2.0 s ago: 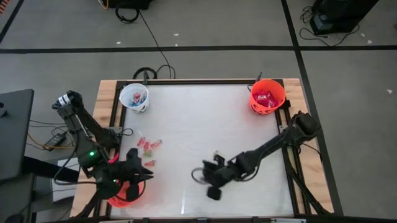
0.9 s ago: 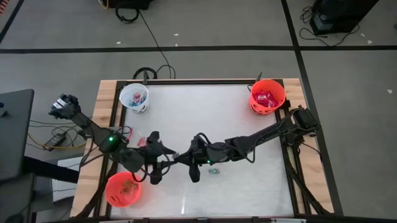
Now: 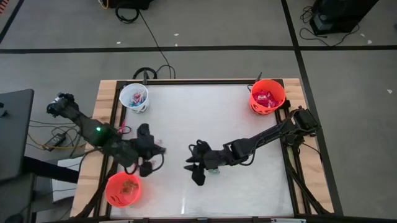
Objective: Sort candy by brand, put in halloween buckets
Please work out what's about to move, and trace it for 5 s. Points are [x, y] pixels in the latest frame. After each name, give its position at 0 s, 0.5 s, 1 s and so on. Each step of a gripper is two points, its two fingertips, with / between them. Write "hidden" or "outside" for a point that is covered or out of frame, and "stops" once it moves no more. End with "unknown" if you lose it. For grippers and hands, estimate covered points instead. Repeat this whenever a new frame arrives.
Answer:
green wrapped candy: [166, 151] hidden hidden hidden hidden hidden [128, 188] [129, 187] [129, 186] [129, 186] hidden
green wrapped candy: hidden hidden hidden hidden hidden hidden [183, 157] [179, 158] [175, 158] [171, 159] hidden
robot's left gripper: [166, 150]/[166, 151] [131, 173]/[131, 174] [128, 187]/[128, 188] [129, 185]/[130, 190] [134, 182]/[134, 188] [147, 166]/[148, 171] [166, 159]/[167, 167] [176, 150]/[177, 159] [178, 155]/[178, 156] [166, 157]/[166, 157] [131, 180]/[131, 180]
robot's right gripper: [183, 167]/[185, 161] [195, 167]/[198, 161] [204, 166]/[207, 160] [216, 156]/[220, 150] [218, 161]/[222, 157] [205, 163]/[206, 163] [183, 160]/[183, 160] [180, 159]/[180, 158] [179, 159]/[180, 159] [185, 163]/[187, 157] [203, 173]/[204, 167]

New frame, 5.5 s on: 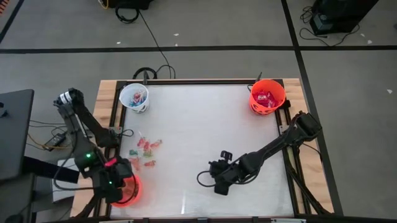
teal wrapped candy: hidden hidden [193, 170] [180, 164] [175, 162] [172, 162] [171, 164] hidden hidden hidden hidden
robot's left gripper: [125, 186]/[125, 186] [127, 185]/[127, 190] [134, 178]/[134, 182] [150, 163]/[150, 170] [161, 153]/[161, 164] [169, 154]/[167, 165] [173, 160]/[172, 164] [160, 150]/[160, 151] [128, 152]/[128, 153] [127, 169]/[127, 170] [127, 177]/[127, 178]
robot's right gripper: [213, 176]/[214, 169] [218, 175]/[219, 168] [205, 175]/[205, 174] [184, 168]/[184, 168] [176, 164]/[176, 164] [176, 166]/[176, 166] [176, 168]/[176, 167] [174, 166]/[174, 162] [177, 160]/[179, 154] [167, 157]/[169, 152] [160, 150]/[162, 145]

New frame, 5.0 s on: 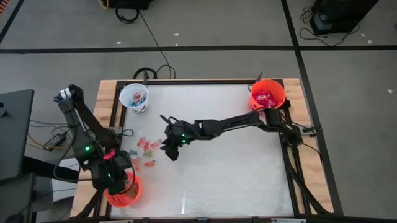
robot's left gripper: [127, 177]/[127, 178] [118, 180]/[118, 186] [129, 144]/[131, 148] [137, 145]/[139, 149] [135, 148]/[138, 152] [132, 152]/[137, 157] [138, 143]/[146, 149] [139, 143]/[145, 147] [142, 140]/[143, 140] [124, 165]/[124, 165] [124, 185]/[124, 186]
robot's right gripper: [160, 150]/[162, 145] [166, 149]/[168, 144] [175, 138]/[176, 132] [184, 134]/[184, 129] [179, 143]/[180, 138] [179, 144]/[180, 139] [180, 145]/[181, 140] [181, 144]/[182, 139] [181, 143]/[182, 139] [180, 145]/[181, 141] [178, 147]/[180, 142]

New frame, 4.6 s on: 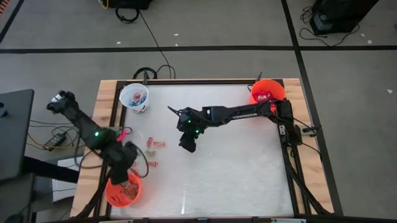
robot's left gripper: [123, 169]/[123, 170] [124, 187]/[124, 188] [129, 189]/[129, 192] [127, 172]/[129, 179] [130, 144]/[133, 150] [131, 145]/[135, 149] [136, 151]/[138, 157] [139, 151]/[140, 157] [144, 155]/[144, 156] [137, 166]/[137, 167] [126, 188]/[126, 188]
robot's right gripper: [179, 146]/[180, 141] [178, 146]/[179, 142] [178, 151]/[179, 147] [178, 152]/[179, 147] [178, 146]/[179, 141] [178, 145]/[179, 140] [178, 142]/[179, 137] [179, 142]/[179, 137] [180, 144]/[181, 139] [175, 144]/[175, 139] [169, 148]/[169, 142]

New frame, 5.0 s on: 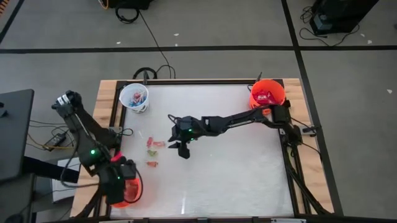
salmon wrapped candy: [159, 144] [159, 144] [159, 141] [155, 145] [153, 148] [152, 150] [149, 150] hidden hidden hidden hidden
robot's left gripper: [126, 188]/[126, 188] [124, 195]/[125, 201] [130, 186]/[132, 192] [138, 161]/[140, 168] [146, 147]/[148, 154] [152, 143]/[154, 151] [153, 148]/[153, 149] [133, 164]/[133, 165] [124, 180]/[124, 181] [125, 186]/[125, 187] [124, 182]/[126, 190]
robot's right gripper: [169, 148]/[169, 142] [159, 148]/[159, 141] [163, 143]/[163, 141] [159, 145]/[159, 145] [157, 150]/[157, 150] [157, 150]/[157, 150] [157, 149]/[157, 149] [156, 136]/[156, 130] [158, 133]/[158, 128] [159, 133]/[160, 128] [163, 134]/[164, 129]

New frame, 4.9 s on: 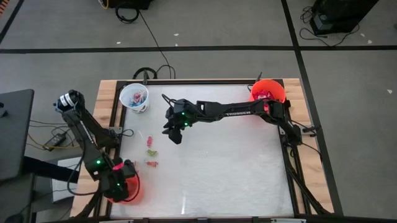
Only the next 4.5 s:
robot's left gripper: [126, 181]/[127, 188] [126, 183]/[128, 192] [134, 148]/[140, 153] [142, 142]/[149, 145] [147, 140]/[153, 141] [151, 139]/[152, 140] [150, 139]/[150, 139] [137, 159]/[137, 159] [124, 182]/[124, 182] [131, 191]/[131, 191]
robot's right gripper: [163, 133]/[164, 128] [163, 134]/[164, 128] [164, 132]/[165, 127] [168, 126]/[169, 121] [175, 113]/[176, 108] [177, 112]/[179, 107] [176, 109]/[178, 104] [178, 121]/[180, 117] [173, 131]/[175, 127] [172, 141]/[174, 137]

